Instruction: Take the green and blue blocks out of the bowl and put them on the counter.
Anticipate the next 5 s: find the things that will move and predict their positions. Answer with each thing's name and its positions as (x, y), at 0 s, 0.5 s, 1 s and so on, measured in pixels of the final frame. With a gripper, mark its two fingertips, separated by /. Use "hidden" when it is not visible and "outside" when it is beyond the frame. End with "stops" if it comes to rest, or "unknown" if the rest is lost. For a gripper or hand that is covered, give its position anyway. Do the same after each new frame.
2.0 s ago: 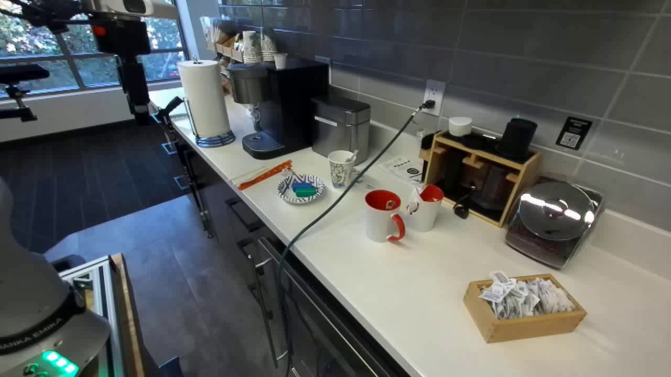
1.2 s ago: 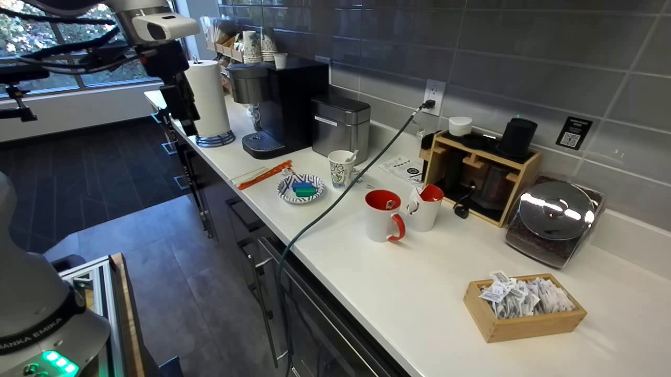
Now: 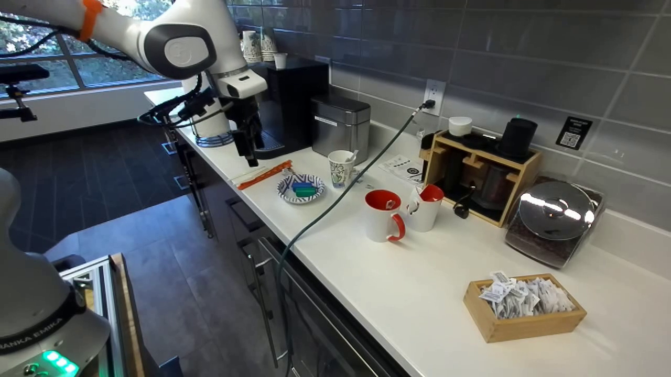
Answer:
green block: (305, 192) (305, 192) (305, 192) (305, 192) (305, 192) (305, 191) (304, 189) (303, 186) (303, 170) (305, 156) (313, 161)
gripper: (255, 166)/(260, 149) (288, 176)/(290, 158) (298, 181)/(299, 163) (299, 187)/(301, 169) (304, 194)/(306, 181) (308, 195)/(310, 187) (308, 197)/(310, 188) (309, 194)/(310, 188) (309, 174)/(309, 168) (312, 153)/(311, 149) (320, 162)/(318, 158)

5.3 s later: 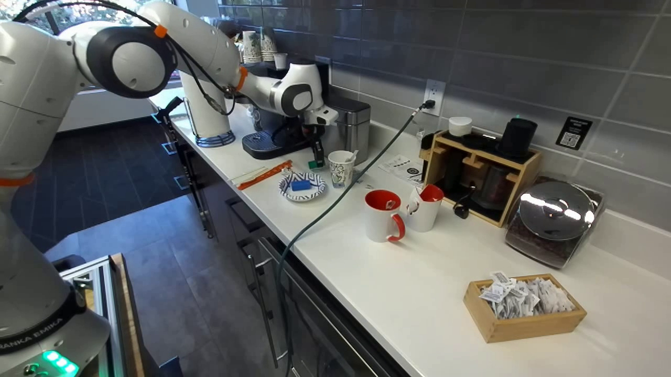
blue block: (301, 185) (301, 185) (301, 185) (301, 185) (301, 186) (301, 186) (299, 177) (297, 158) (305, 157) (315, 164) (317, 167)
gripper: (321, 167)/(318, 162) (324, 163)/(318, 152) (308, 162)/(299, 150) (309, 180)/(298, 166) (307, 192)/(298, 177) (304, 191)/(301, 185) (303, 183)/(301, 177) (300, 161)/(298, 156) (308, 161)/(306, 156) (321, 168)/(319, 163) (322, 170)/(320, 166)

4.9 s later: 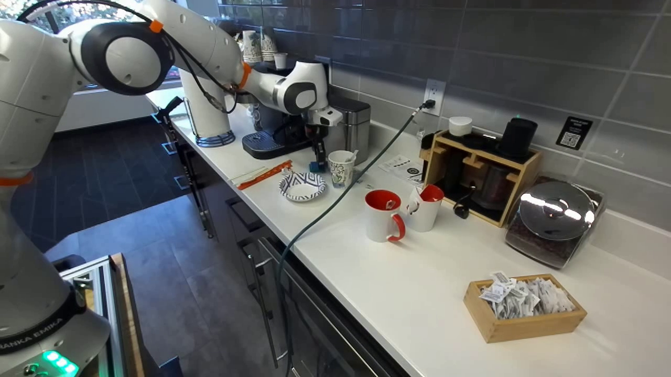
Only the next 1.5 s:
gripper: (322, 169)/(320, 165) (322, 175)/(320, 169) (321, 164)/(317, 153) (293, 162)/(281, 152)

